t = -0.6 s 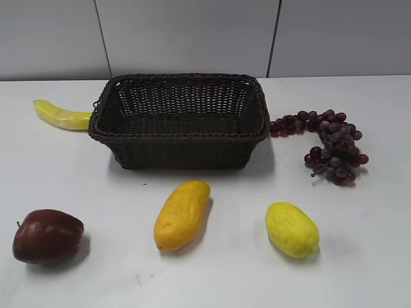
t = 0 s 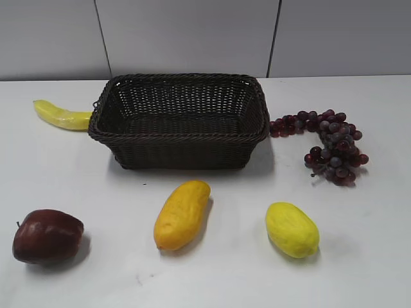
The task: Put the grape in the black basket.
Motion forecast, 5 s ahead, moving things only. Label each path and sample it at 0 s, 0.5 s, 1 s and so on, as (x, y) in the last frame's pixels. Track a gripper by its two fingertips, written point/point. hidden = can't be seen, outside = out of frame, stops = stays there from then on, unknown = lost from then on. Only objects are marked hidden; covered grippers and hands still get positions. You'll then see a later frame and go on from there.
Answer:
bunch of purple grapes: (326, 142) (326, 142) (326, 142) (326, 142) (326, 142) (327, 141) (315, 119) (287, 75) (258, 30) (236, 62) (214, 100)
robot's right gripper: outside outside outside (372, 134)/(407, 132) (332, 144)/(362, 144) (335, 150)/(346, 150) (352, 116)/(361, 116) (372, 16)/(382, 16) outside (231, 29)/(239, 29) (215, 97)/(228, 95)

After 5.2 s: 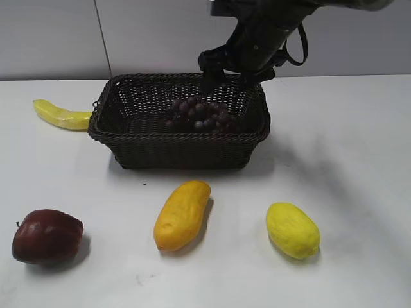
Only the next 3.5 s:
robot's right gripper: (204, 96)/(236, 92) (255, 67)/(288, 62) (342, 72)/(376, 71) (377, 97)/outside outside outside outside outside

